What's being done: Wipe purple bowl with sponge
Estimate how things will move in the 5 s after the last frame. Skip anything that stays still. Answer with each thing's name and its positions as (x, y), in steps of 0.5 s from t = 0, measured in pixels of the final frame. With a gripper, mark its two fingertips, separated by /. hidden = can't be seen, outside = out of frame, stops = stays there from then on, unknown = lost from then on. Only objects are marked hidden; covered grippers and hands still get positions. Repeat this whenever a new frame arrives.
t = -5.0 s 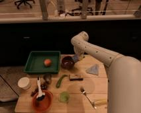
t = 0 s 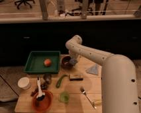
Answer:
blue sponge: (73, 62) (73, 60) (70, 61) (68, 62) (69, 64) (71, 59) (68, 58) (66, 63) (70, 62) (71, 59) (66, 60)
robot's right gripper: (74, 60)/(73, 60) (73, 58)/(73, 58) (70, 57)/(69, 56) (65, 59)/(64, 59) (68, 63)/(67, 62) (71, 59)/(70, 58) (68, 56)/(68, 56) (65, 62)/(64, 62) (70, 62)/(70, 62) (71, 58)/(70, 58) (65, 59)/(64, 59)

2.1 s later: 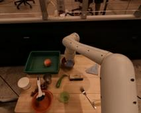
blue sponge: (70, 64) (71, 58) (68, 58) (67, 63) (70, 61) (70, 59) (66, 60) (68, 63) (69, 64) stops
robot's right gripper: (69, 62)/(69, 62) (70, 57)/(70, 57) (67, 57)/(66, 57) (66, 63)/(65, 62) (72, 61)/(71, 61) (70, 58)/(69, 58) (64, 61)/(63, 61) (67, 64)/(67, 64) stops

